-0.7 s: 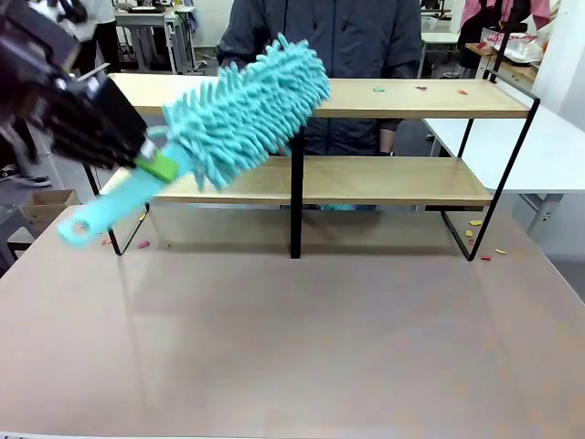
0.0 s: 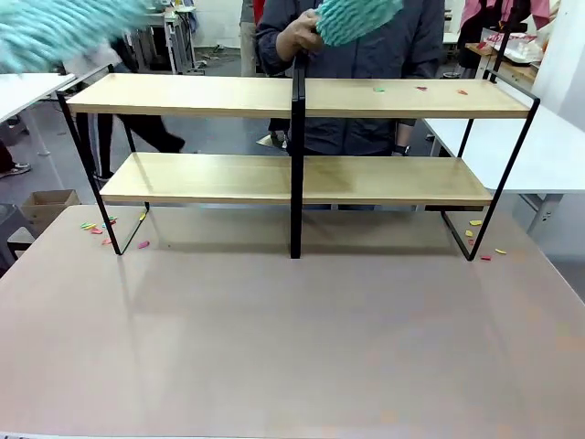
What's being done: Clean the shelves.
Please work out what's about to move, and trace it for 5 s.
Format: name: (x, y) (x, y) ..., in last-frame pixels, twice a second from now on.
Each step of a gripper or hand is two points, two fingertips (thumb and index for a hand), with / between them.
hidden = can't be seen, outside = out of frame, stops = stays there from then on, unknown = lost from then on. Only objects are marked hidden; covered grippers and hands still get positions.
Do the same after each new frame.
turquoise microfiber duster: (41, 29) hidden hidden hidden hidden (55, 274) (75, 280) (107, 288) (134, 296) (136, 300) (134, 306)
turquoise microfiber duster: (353, 16) (339, 47) (380, 61) (407, 69) (399, 81) (392, 92) hidden hidden hidden hidden hidden
small green scrap: (378, 90) (378, 90) hidden hidden hidden (491, 223) stops
small red scrap: (421, 89) (421, 89) hidden hidden hidden (471, 221) stops
small orange scrap: (463, 92) (463, 92) (463, 92) (467, 124) (475, 177) (482, 229) (485, 251) stops
hand on the left: (319, 21)/(323, 33) (343, 26)/(353, 38) (381, 33)/(390, 38) (386, 47)/(393, 48) (364, 64)/(370, 69) (342, 82)/(347, 90) (315, 113)/(317, 123) (284, 155)/(282, 165) (259, 187)/(254, 198) (262, 184)/(257, 196) (266, 181)/(261, 194)
hand on the right: (392, 177)/(397, 189) (393, 176)/(398, 189) (395, 174)/(399, 187) (395, 174)/(399, 187) (394, 174)/(399, 187) (394, 175)/(399, 187) (388, 177)/(393, 190) (379, 182)/(384, 194) (372, 185)/(376, 196) (370, 181)/(374, 193) (370, 178)/(375, 191)
robot's left gripper: outside outside outside outside outside outside outside outside (30, 314)/(30, 313) (42, 312)/(42, 311) (48, 315)/(49, 315)

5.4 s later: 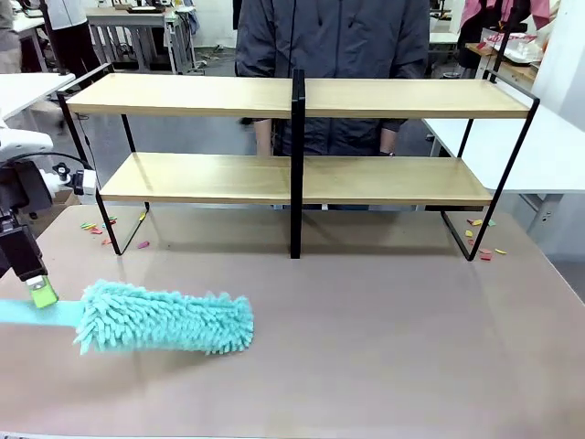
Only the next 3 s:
turquoise microfiber duster: (121, 318) (137, 361) stops
hand on the left: (271, 180)/(267, 193) (277, 178)/(273, 191) (279, 178)/(276, 191) stops
robot's left gripper: (37, 302)/(43, 301) (39, 215)/(25, 218) outside outside/(10, 182) outside/(2, 179) stops

